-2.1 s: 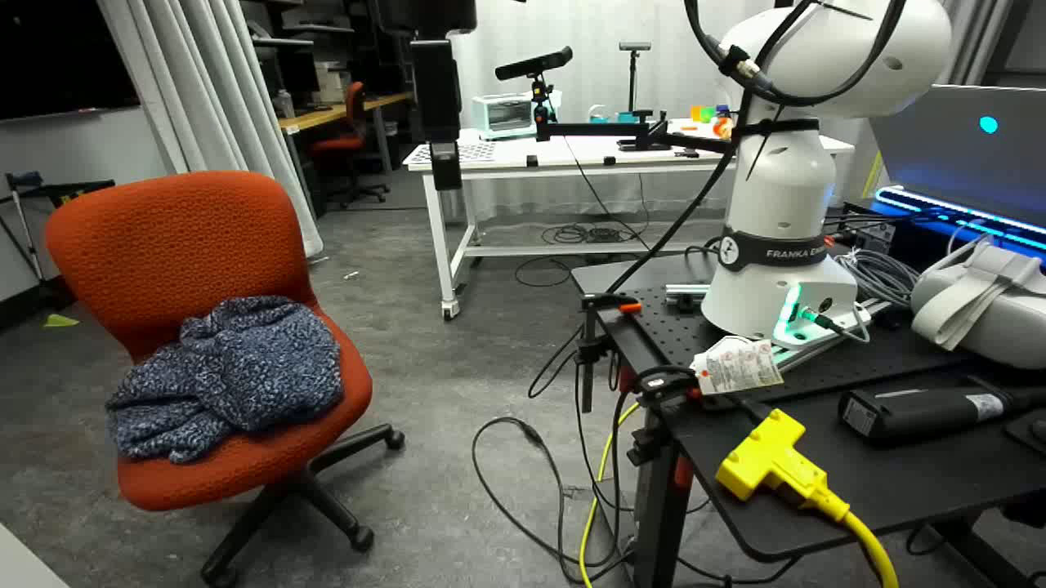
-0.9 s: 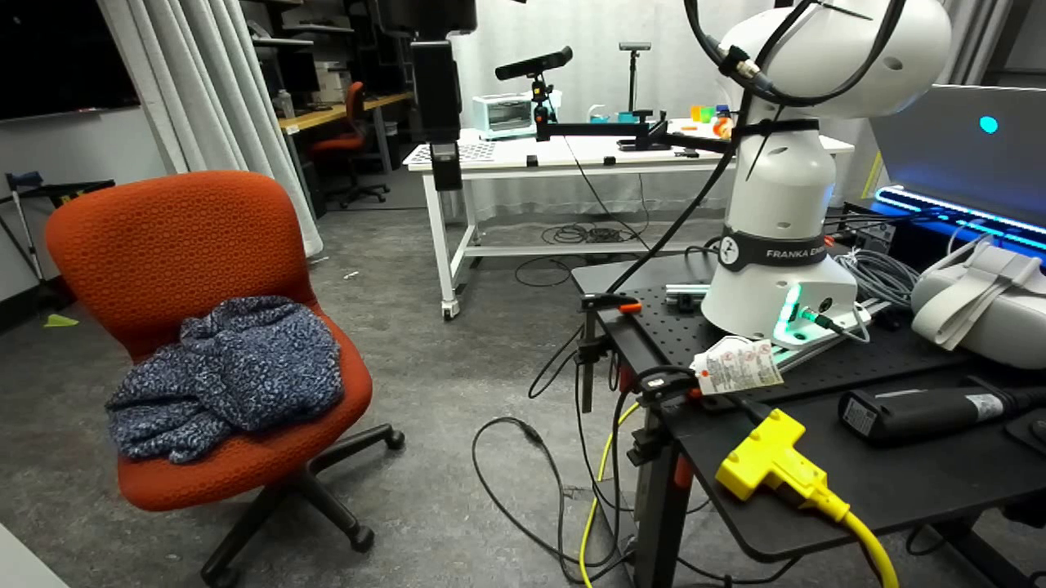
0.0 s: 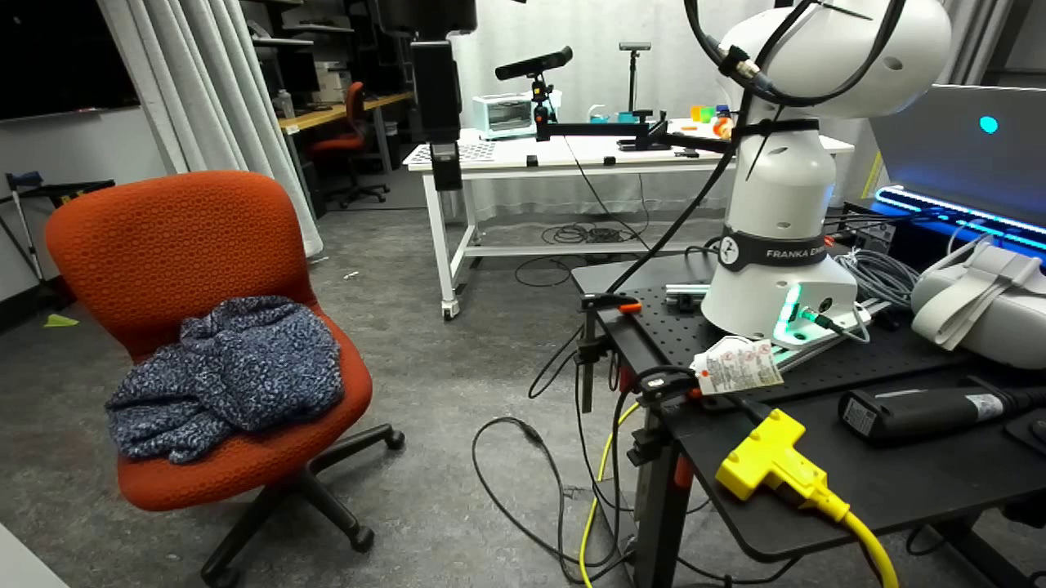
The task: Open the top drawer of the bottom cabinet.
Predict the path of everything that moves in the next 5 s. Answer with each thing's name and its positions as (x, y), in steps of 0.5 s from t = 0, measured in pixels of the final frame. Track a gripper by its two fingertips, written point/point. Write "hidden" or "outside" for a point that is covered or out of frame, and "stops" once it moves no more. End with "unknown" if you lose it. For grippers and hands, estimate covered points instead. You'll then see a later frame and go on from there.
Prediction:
gripper: (446, 167)/(448, 187) (446, 167)/(449, 188) (444, 167)/(450, 187) (444, 167)/(450, 187) (443, 167)/(451, 187) (328, 156)/(312, 173) (320, 167)/(301, 187) (312, 242)/(295, 274) (299, 327)/(277, 373) (294, 329)/(269, 376) (316, 369)/(293, 420)

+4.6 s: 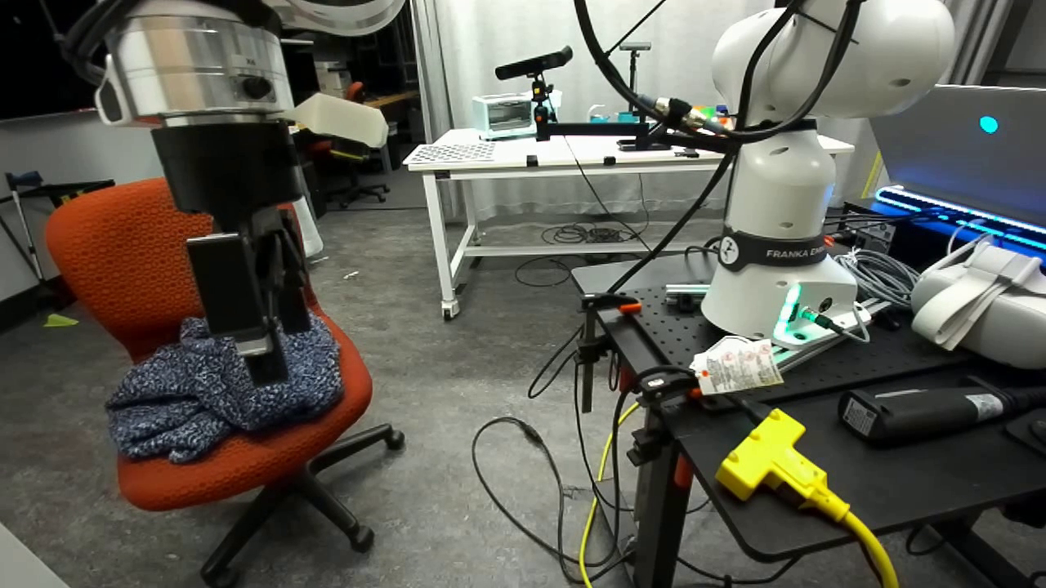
gripper: (297, 331)/(274, 379) (319, 381)/(296, 432) (329, 403)/(309, 456) (322, 429)/(300, 488) (278, 487)/(246, 555) (233, 552)/outside (239, 559)/outside outside outside outside outside

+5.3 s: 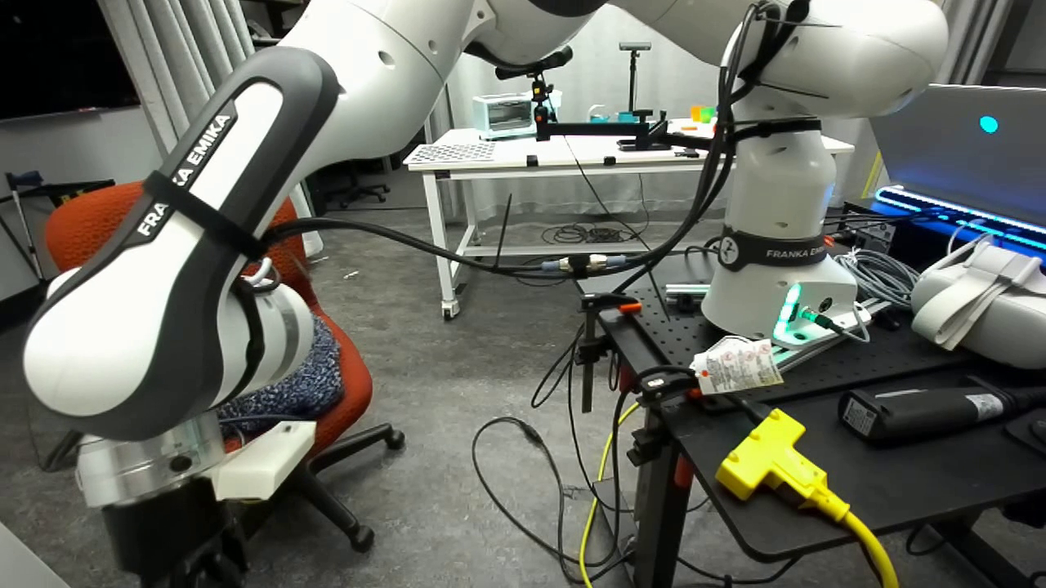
white drawer with wooden front: hidden hidden hidden hidden hidden hidden hidden (270, 573) (283, 553) (300, 528) (303, 518)
gripper: outside (260, 578)/outside (257, 542)/outside (219, 487)/(176, 560) (248, 502)/(218, 580) (254, 548)/outside (243, 574)/outside (251, 528)/outside (261, 487)/(241, 556) (294, 437)/(278, 496) (322, 414)/(312, 470)

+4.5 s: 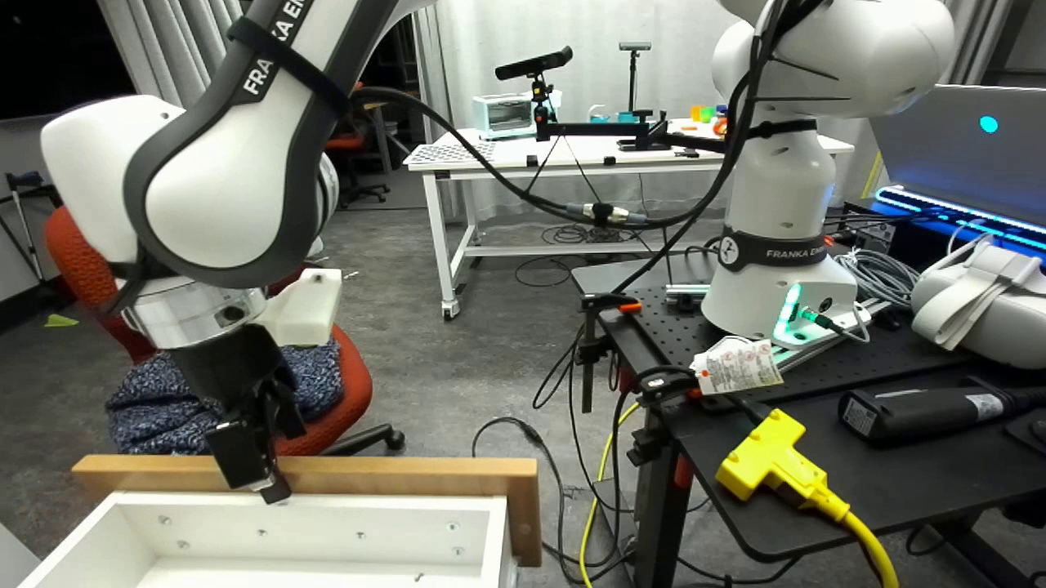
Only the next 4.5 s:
white drawer with wooden front: (301, 526) (303, 517) (306, 508) stops
gripper: (297, 436)/(281, 494) (323, 413)/(313, 468) (332, 386)/(324, 443) (334, 380)/(322, 439) (325, 385)/(312, 445) (292, 394)/(282, 454) (259, 387)/(256, 446) (209, 399)/(205, 461) (195, 413)/(191, 477) (195, 413)/(191, 477)

